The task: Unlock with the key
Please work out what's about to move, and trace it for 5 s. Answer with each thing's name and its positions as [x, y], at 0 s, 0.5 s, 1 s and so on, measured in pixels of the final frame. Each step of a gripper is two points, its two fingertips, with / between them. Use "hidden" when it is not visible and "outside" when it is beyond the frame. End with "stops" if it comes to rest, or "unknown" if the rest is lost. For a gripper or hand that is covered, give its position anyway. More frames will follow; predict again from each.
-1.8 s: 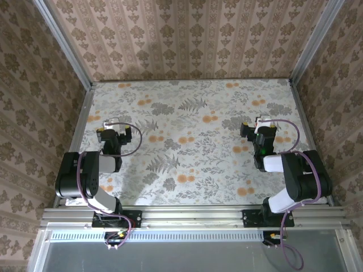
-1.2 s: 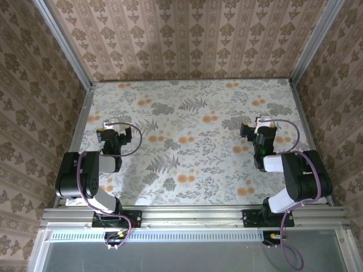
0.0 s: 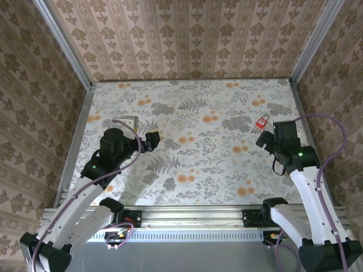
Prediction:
small metal keys on a ring: hidden hidden hidden hidden hidden hidden [248, 147] [235, 146] [219, 145] [208, 146] [207, 148]
robot's left gripper: [137, 129]/[157, 132] [140, 135]/[159, 137] [142, 136]/[160, 137] [142, 136]/[160, 137] [141, 136]/[159, 137] [142, 137]/[160, 138] [153, 138]/[170, 139] [187, 138]/[199, 141] [197, 136]/[206, 138] [202, 139]/[208, 142] [205, 142]/[208, 143]
robot's right gripper: [265, 139]/[286, 151] [280, 160]/[295, 175] [280, 164]/[289, 176] [280, 167]/[288, 176] [282, 168]/[285, 171] [282, 164]/[282, 164] [260, 149]/[260, 149] [224, 138]/[225, 138] [213, 145]/[213, 145] [209, 149]/[209, 149] [207, 152]/[208, 152]

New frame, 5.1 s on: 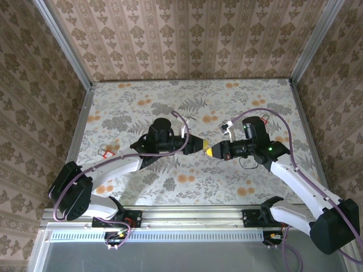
small metal keys on a ring: [206, 148] [188, 139] [188, 131] [188, 128] [188, 128] [188, 129] [189, 133] [194, 141] [200, 149] [200, 152] [200, 155]
robot's left gripper: [206, 143]/[207, 143] [187, 133]/[187, 133] [185, 122]/[185, 122] [186, 122]/[186, 122] [186, 123]/[186, 123] [185, 123]/[185, 123] [176, 129]/[182, 128] [138, 127]/[155, 123] [107, 148]/[125, 138] [101, 158]/[117, 147] [103, 160]/[115, 149]
robot's right gripper: [207, 152]/[207, 152] [205, 140]/[211, 141] [191, 137]/[194, 137] [189, 133]/[191, 133] [187, 132]/[189, 132] [188, 131]/[188, 131] [189, 132]/[190, 132] [196, 148]/[196, 148] [202, 152]/[202, 152] [203, 157]/[204, 157] [203, 159]/[203, 159]

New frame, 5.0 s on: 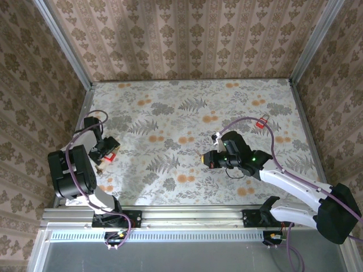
red padlock: [107, 155] [107, 155] [117, 149] [132, 144] [150, 139] [161, 136] [162, 136] [163, 137] [164, 138] stops
small metal keys on a ring: [200, 155] [200, 156] [195, 156] [187, 154] [177, 151] [171, 149] [171, 148] [173, 147] [176, 146] [175, 146] [173, 149]
robot's left gripper: [103, 160]/[115, 149] [104, 160]/[112, 152] [107, 158]/[111, 153] [134, 138]/[137, 132] [157, 136]/[159, 130] [163, 140]/[164, 134] [164, 140]/[165, 134] [164, 140]/[166, 134] [165, 140]/[166, 135] [164, 141]/[166, 135] [164, 144]/[165, 138]
robot's right gripper: [203, 159]/[203, 159] [203, 161]/[203, 161] [201, 162]/[201, 162] [192, 156]/[192, 155] [180, 153]/[180, 153] [175, 152]/[175, 152] [175, 149]/[175, 149] [176, 149]/[176, 149] [180, 150]/[180, 150] [178, 150]/[179, 150] [176, 152]/[177, 152]

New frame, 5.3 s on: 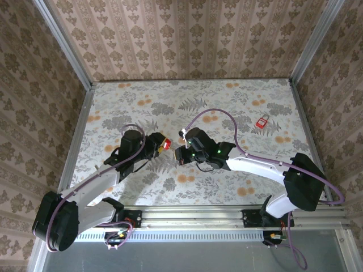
red padlock: [163, 141] [164, 141] [165, 140] [166, 140] [167, 140] [168, 140] [170, 141] [175, 141] [178, 141] [180, 138] [176, 129]
small metal keys on a ring: [172, 150] [173, 150] [173, 150] [173, 150] [174, 150] [175, 150] [177, 151] [181, 151] [183, 150] [185, 148] [182, 142]
robot's left gripper: [164, 143]/[166, 138] [165, 144]/[167, 139] [165, 143]/[167, 137] [166, 142]/[168, 136] [169, 144]/[172, 140] [168, 142]/[171, 138] [171, 143]/[174, 139] [175, 143]/[179, 139] [179, 143]/[182, 139] [182, 141]/[185, 137] [175, 128]/[179, 126]
robot's right gripper: [176, 154]/[176, 154] [176, 153]/[176, 153] [174, 152]/[175, 152] [176, 151]/[176, 151] [178, 154]/[179, 154] [177, 150]/[177, 150] [179, 152]/[179, 152] [183, 151]/[183, 151] [183, 151]/[183, 151] [187, 146]/[188, 146] [180, 137]/[180, 137]

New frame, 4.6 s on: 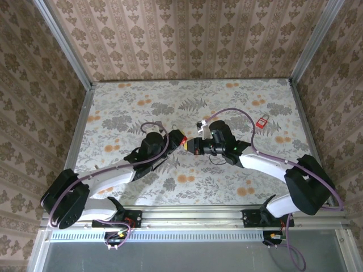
red padlock: [180, 136] [175, 126] [180, 131] [186, 139] [190, 150] [191, 154] [195, 157] [196, 158] [193, 164] hidden [176, 166]
small metal keys on a ring: [185, 146] [181, 140] [183, 144] [186, 151] hidden hidden hidden hidden hidden hidden [172, 175]
robot's left gripper: [180, 138]/[184, 134] [175, 127]/[177, 125] [176, 124]/[178, 123] [187, 137]/[190, 139] [187, 153]/[192, 157] [189, 154]/[194, 158] [191, 155]/[196, 160] [193, 156]/[198, 161] [191, 161]/[196, 166] [183, 164]/[189, 168] [176, 163]/[181, 165]
robot's right gripper: [185, 144]/[186, 144] [179, 137]/[179, 137] [180, 135]/[180, 135] [196, 127]/[201, 130] [194, 138]/[202, 138] [194, 147]/[196, 147] [202, 144]/[202, 144] [204, 145]/[204, 146] [205, 139]/[217, 142] [208, 142]/[224, 145] [209, 144]/[225, 147]

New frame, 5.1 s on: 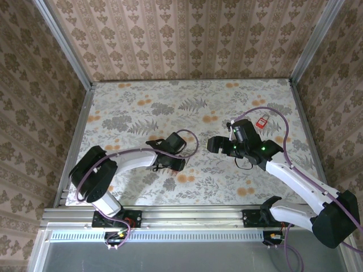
red padlock: [176, 166] [173, 162] [172, 159] stops
robot's left gripper: [174, 163]/[180, 165] [170, 158]/[176, 159] [158, 149]/[172, 149] [119, 148]/[138, 141] [103, 173]/[117, 158] [101, 179]/[110, 168] [101, 177]/[105, 171] [103, 175]/[103, 175] [131, 163]/[131, 163] [144, 159]/[144, 159] [168, 150]/[168, 150]
robot's right gripper: [209, 145]/[225, 147] [222, 144]/[239, 147] [223, 141]/[240, 145] [214, 155]/[232, 157] [209, 157]/[227, 157] [209, 158]/[225, 158] [209, 158]/[226, 159] [211, 157]/[227, 158] [213, 159]/[230, 161] [213, 157]/[229, 159] [206, 148]/[221, 154]

